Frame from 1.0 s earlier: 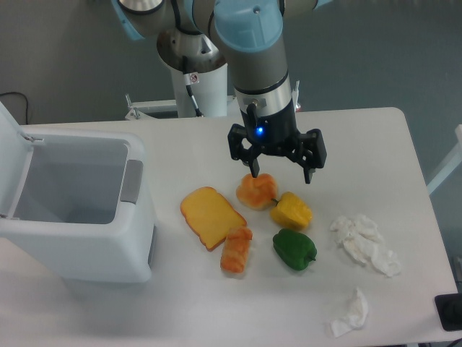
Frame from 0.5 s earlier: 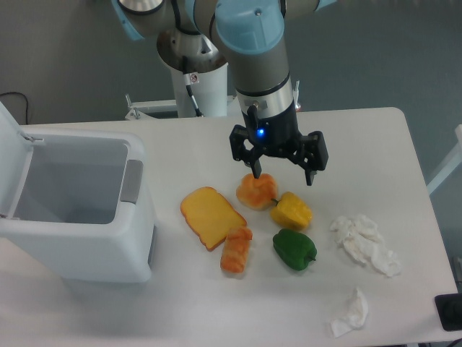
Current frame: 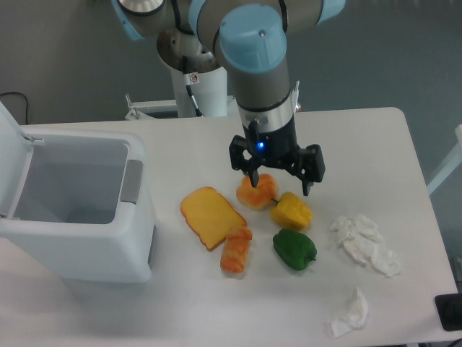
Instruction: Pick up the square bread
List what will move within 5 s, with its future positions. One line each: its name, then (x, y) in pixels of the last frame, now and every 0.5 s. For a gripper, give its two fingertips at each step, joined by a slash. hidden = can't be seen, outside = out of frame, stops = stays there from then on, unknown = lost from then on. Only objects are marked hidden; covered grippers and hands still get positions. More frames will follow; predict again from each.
small orange rectangular bread: (236, 250) (236, 250) (236, 250) (236, 250) (236, 250) (236, 250) (236, 250) (236, 250) (236, 250) (239, 252) (247, 250)
gripper: (304, 190)/(257, 182) (298, 201)/(253, 192) (284, 224)/(239, 216) (274, 240)/(233, 231) (262, 250)/(223, 240) (257, 254)/(219, 243) (250, 259)/(213, 248) (252, 261)/(216, 250) (248, 260)/(222, 252) (247, 258)/(229, 253) (250, 261)/(233, 255)

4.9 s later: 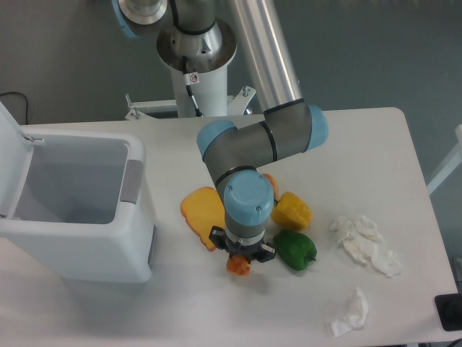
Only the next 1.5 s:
small orange rectangular bread: (241, 253) (266, 237) (291, 222) (305, 213)
gripper: (249, 261)/(231, 255) (266, 258)/(247, 251) (297, 235)/(278, 223) (322, 214)/(302, 202)

